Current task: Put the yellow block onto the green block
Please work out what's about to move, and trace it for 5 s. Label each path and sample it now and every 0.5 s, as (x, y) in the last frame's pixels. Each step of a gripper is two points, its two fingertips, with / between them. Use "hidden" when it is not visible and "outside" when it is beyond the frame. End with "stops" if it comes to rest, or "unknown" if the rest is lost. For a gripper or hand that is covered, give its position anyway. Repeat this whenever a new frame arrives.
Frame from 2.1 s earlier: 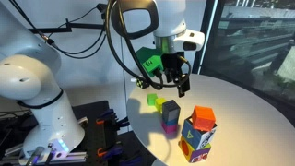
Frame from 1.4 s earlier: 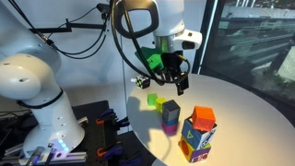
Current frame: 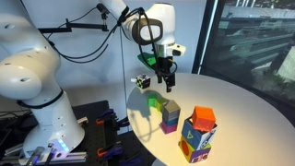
yellow block: (161, 105) (161, 105) (161, 105) (161, 105) (161, 105) (161, 105) (161, 105) (162, 104) (164, 102) (165, 98) (163, 93)
gripper: (168, 92)/(160, 83) (165, 103)/(158, 94) (165, 105)/(158, 97) (167, 104)/(160, 96) (169, 104)/(162, 97) (168, 106)/(161, 98) (167, 107)/(161, 100) (167, 107)/(163, 102) (169, 104)/(165, 99) (170, 98)/(166, 94) (168, 93)/(164, 89)

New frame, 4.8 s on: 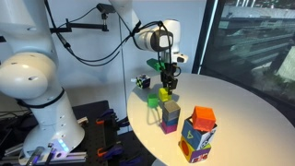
yellow block: (165, 95) (162, 91) (159, 91) (156, 91) (154, 92) (152, 92) stops
gripper: (169, 95)/(165, 91) (166, 92)/(162, 88) (163, 92)/(159, 88) (161, 91)/(156, 88) (159, 92)/(154, 89) (156, 92)/(152, 89) (156, 93)/(152, 90) (157, 94)/(151, 89) (159, 91)/(152, 86) (162, 87)/(155, 82) (164, 86)/(156, 80)

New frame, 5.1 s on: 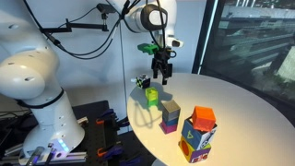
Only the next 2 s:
gripper: (164, 85)/(155, 79) (155, 80)/(147, 75) (150, 70)/(142, 65) (149, 60)/(141, 56) (147, 60)/(140, 55)

